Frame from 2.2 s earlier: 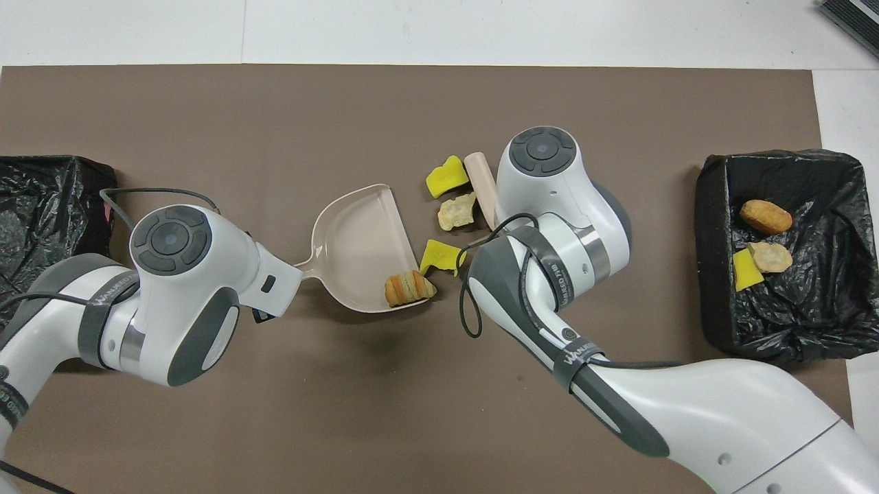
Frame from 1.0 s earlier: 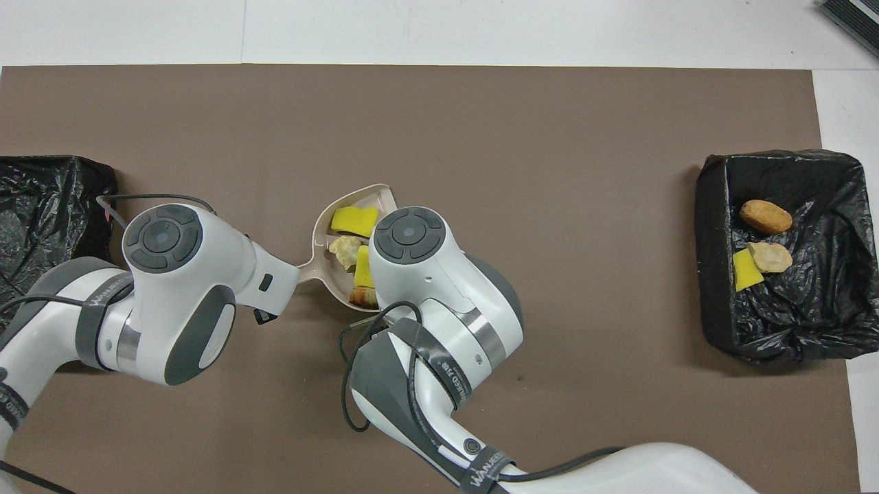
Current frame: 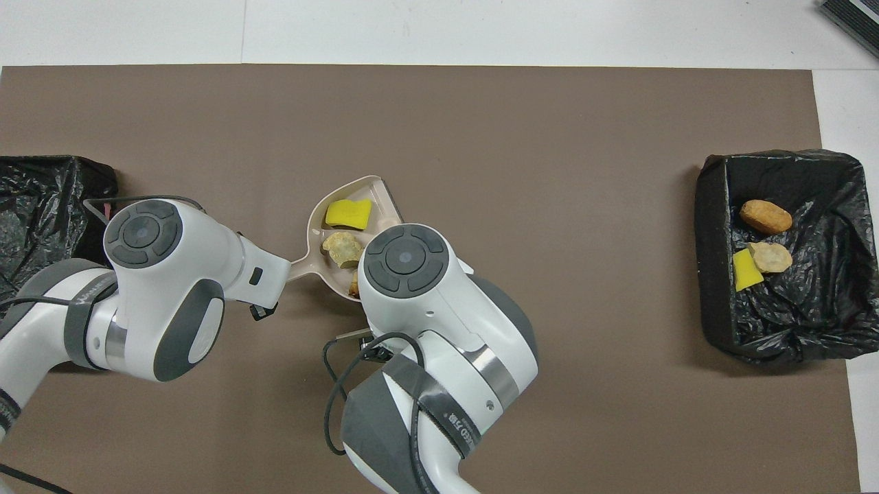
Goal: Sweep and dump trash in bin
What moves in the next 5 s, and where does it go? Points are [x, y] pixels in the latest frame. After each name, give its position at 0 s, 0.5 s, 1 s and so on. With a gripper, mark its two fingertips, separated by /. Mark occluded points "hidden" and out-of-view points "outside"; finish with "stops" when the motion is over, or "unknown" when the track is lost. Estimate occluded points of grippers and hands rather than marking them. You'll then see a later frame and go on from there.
beige dustpan: [345, 244] [307, 228] [195, 198] [27, 196] [0, 235] hidden hidden hidden hidden [0, 233] [24, 192]
beige hand brush: hidden [409, 344] [405, 377] [406, 408] [411, 412] [419, 413] stops
yellow sponge piece: [347, 213] [300, 197] [179, 170] hidden hidden hidden hidden hidden hidden hidden hidden
yellow sponge piece: hidden [330, 228] [239, 199] [50, 180] [5, 224] [12, 255] stops
pale bread chunk: [345, 248] [301, 233] [188, 207] hidden hidden [0, 298] hidden [26, 302] [26, 317] stops
brown croissant piece: [368, 285] [330, 266] [224, 233] [38, 219] hidden hidden [0, 272] stops
robot's left gripper: [264, 288]/[256, 272] [196, 279]/[186, 263] [66, 266]/[50, 252] outside outside outside outside outside outside outside outside
robot's right gripper: [422, 351]/[407, 354] [423, 409]/[407, 411] [416, 463]/[400, 463] [413, 467]/[398, 467] [426, 470]/[411, 471] [432, 467]/[418, 467] [433, 464]/[413, 465] [440, 449]/[407, 448] [521, 407]/[464, 403] [632, 343]/[564, 333] [739, 259]/[657, 251]

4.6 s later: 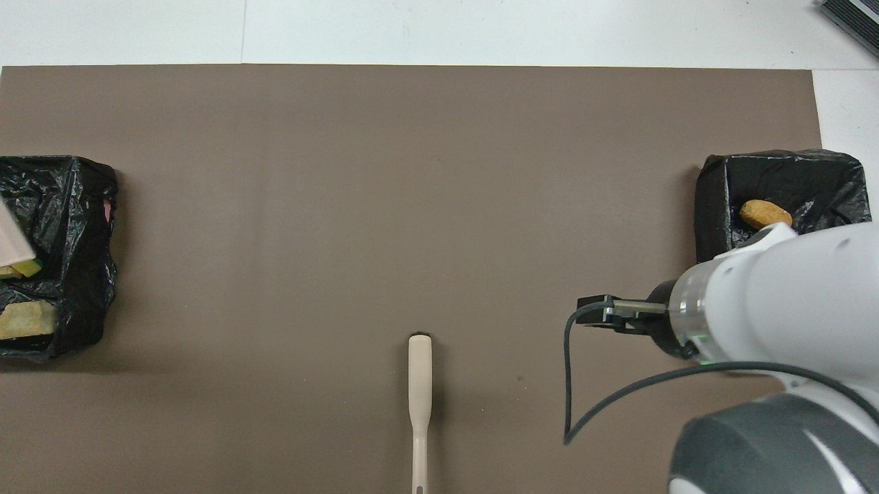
beige dustpan: [0, 233] [30, 181] [237, 160] [356, 169] [373, 182] [407, 213] [412, 218] stops
robot's left gripper: outside outside [221, 241]/[198, 234] [355, 248]/[336, 246] [388, 276]/[370, 273] [409, 289]/[389, 288] [416, 275]/[364, 277] [330, 218]/[274, 227] [186, 202]/[119, 209] [42, 205]/outside [26, 221]/outside
robot's right gripper: [658, 329]/[587, 318] [751, 244]/[669, 236] [768, 231]/[684, 223] [772, 228]/[689, 220] [772, 227]/[689, 220] [781, 232]/[697, 224] [785, 246]/[702, 237] [802, 245]/[721, 237] stops

